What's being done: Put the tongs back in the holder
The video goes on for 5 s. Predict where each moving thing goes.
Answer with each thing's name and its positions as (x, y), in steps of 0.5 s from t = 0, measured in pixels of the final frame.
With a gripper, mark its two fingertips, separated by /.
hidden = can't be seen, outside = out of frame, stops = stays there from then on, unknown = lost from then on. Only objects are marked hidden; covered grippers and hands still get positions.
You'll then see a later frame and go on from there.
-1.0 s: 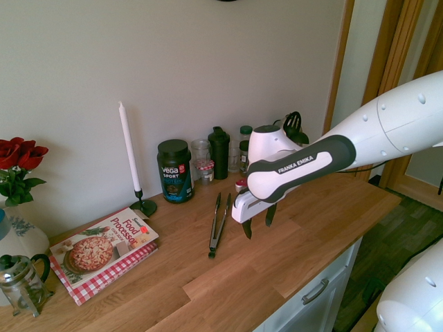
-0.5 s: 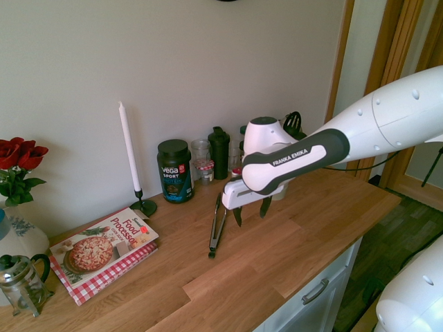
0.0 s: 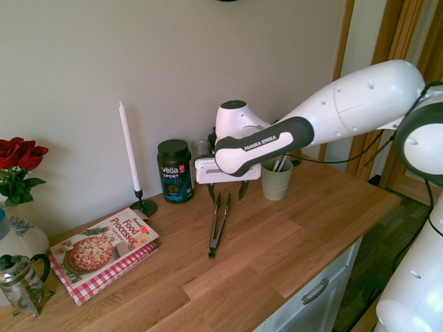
metal tongs with black tips: (219, 224) (219, 224) (219, 224) (219, 224) (220, 224) (223, 214) (234, 171) (266, 127) (280, 119) (285, 136) (280, 144)
robot gripper: (215, 203)/(239, 201) (199, 210)/(224, 209) (198, 214)/(223, 212) (205, 214)/(220, 213) (212, 216)/(219, 215) (216, 208)/(222, 207) (225, 164)/(233, 163) (257, 115)/(266, 113) (272, 110)/(281, 108) (278, 128)/(286, 126) (274, 136)/(282, 133)

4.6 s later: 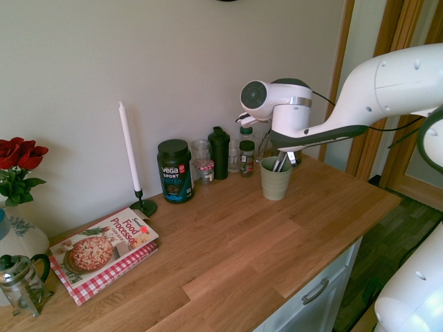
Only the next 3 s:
metal tongs with black tips: (286, 139) (279, 145) (273, 151) (275, 159) (279, 160) stops
robot gripper: (279, 132)/(287, 129) (273, 137)/(281, 134) (267, 142)/(275, 139) (270, 150)/(277, 148) (275, 155)/(287, 151) (276, 153)/(296, 146) (275, 146)/(300, 139)

